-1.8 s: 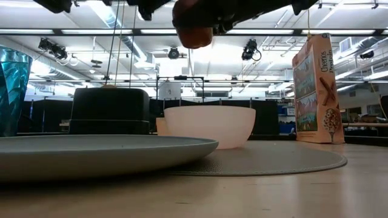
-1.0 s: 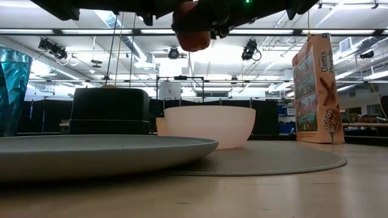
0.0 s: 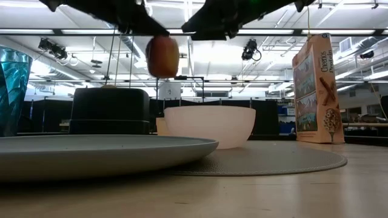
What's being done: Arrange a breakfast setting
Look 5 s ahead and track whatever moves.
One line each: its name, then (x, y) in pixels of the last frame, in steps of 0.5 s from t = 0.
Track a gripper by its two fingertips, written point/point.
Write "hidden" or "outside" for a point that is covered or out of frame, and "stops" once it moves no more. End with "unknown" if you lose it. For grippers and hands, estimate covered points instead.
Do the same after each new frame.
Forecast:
red apple: (162, 57) (151, 82) (144, 103) (158, 111) (158, 121) (162, 122) (161, 124) (158, 122) (153, 117) (149, 120) (147, 122)
robot's left gripper: (168, 33)/(168, 32) (149, 71)/(149, 71) (151, 80)/(151, 80) (161, 89)/(162, 88) (162, 99)/(162, 99) (165, 98)/(166, 98) (165, 104)/(165, 104) (158, 105)/(158, 105) (158, 92)/(158, 92) (155, 98)/(155, 98) (154, 100)/(154, 100)
robot's right gripper: (182, 29)/(192, 37) (183, 25)/(192, 38) (182, 25)/(192, 38) (182, 26)/(192, 39) (182, 27)/(192, 39) (183, 28)/(192, 39) (186, 35)/(195, 46) stops

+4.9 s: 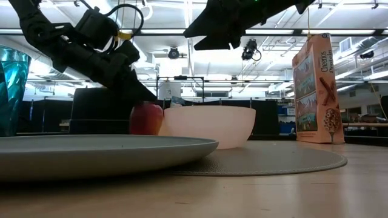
robot's left gripper: (155, 99)/(155, 98) (153, 102)/(153, 101) (154, 100)/(154, 98) (162, 78)/(161, 74) (160, 56)/(161, 54) (120, 62)/(121, 63) (116, 81)/(114, 82) (113, 86)/(111, 86) (110, 87)/(108, 87) (114, 85)/(112, 85) (121, 91)/(118, 91)
robot's right gripper: (185, 35)/(194, 48) (185, 35)/(194, 47) (185, 35)/(194, 47) (187, 34)/(195, 46) (192, 23)/(198, 37) (200, 24)/(203, 38) (201, 21)/(201, 38) (204, 28)/(204, 44) (207, 28)/(206, 45) (206, 29)/(206, 46) (210, 31)/(209, 49)

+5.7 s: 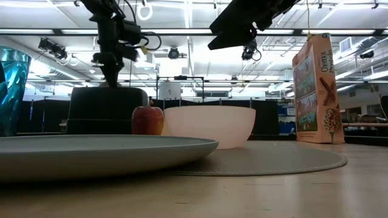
bagel half: (109, 99) (116, 61) (122, 38) (121, 76) (96, 108) (65, 125) (53, 138) (51, 144) stops
robot's left gripper: (115, 88)/(114, 88) (122, 44)/(122, 44) (122, 32)/(122, 31) (122, 63)/(121, 60) (107, 90)/(104, 86) (91, 102)/(85, 97) (100, 95)/(86, 82) outside outside outside outside
robot's right gripper: (211, 30)/(209, 47) (203, 15)/(204, 32) (195, 1)/(200, 24) outside/(200, 21) outside/(200, 21) outside/(199, 20) outside/(206, 10) (267, 16)/(279, 25) (316, 51)/(338, 55) (315, 75)/(342, 74) (305, 69)/(331, 68)

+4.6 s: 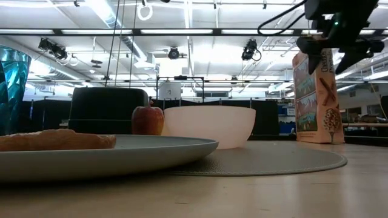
orange Cheerios cereal box: (317, 90) (316, 90) (314, 80) (312, 71) (300, 48) (286, 22) (273, 6) (261, 5) (249, 5) (239, 4) (233, 2)
robot's left gripper: outside outside (188, 5)/outside (216, 28)/(216, 23) (215, 38)/(216, 35) (208, 24)/(208, 20) (210, 5)/outside outside outside outside outside
robot's right gripper: (310, 74)/(336, 73) (304, 67)/(329, 67) (315, 78)/(329, 77) (312, 57)/(314, 57) (285, 4)/(286, 4) outside outside outside outside outside (277, 4)/(278, 17)

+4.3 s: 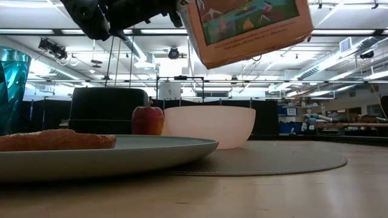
orange Cheerios cereal box: (241, 5) (235, 3) (229, 1) (226, 0) (231, 0) (234, 0) (238, 0) (240, 0) (246, 0) (264, 4) (283, 24)
robot's left gripper: outside outside outside outside outside outside outside outside outside (177, 39)/(173, 23) (153, 63)/(153, 51)
robot's right gripper: outside outside outside outside outside outside outside outside outside outside outside/(308, 12)

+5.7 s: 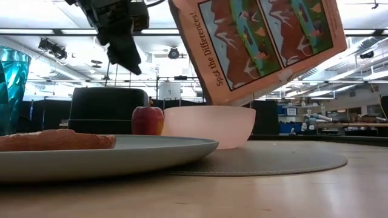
orange Cheerios cereal box: (259, 38) (247, 43) (241, 45) (247, 44) (251, 41) (248, 37) (262, 40) (246, 31) (266, 38) (254, 37) (242, 37)
translucent pink bowl: (210, 127) (210, 127) (210, 127) (211, 126) (211, 126) (210, 127) (213, 125) (220, 127) stops
robot's left gripper: (139, 73)/(138, 63) (131, 75)/(129, 65) (131, 63)/(129, 52) (131, 62)/(129, 51) (132, 63)/(130, 52) (134, 61)/(132, 51) (136, 60)/(133, 50) stops

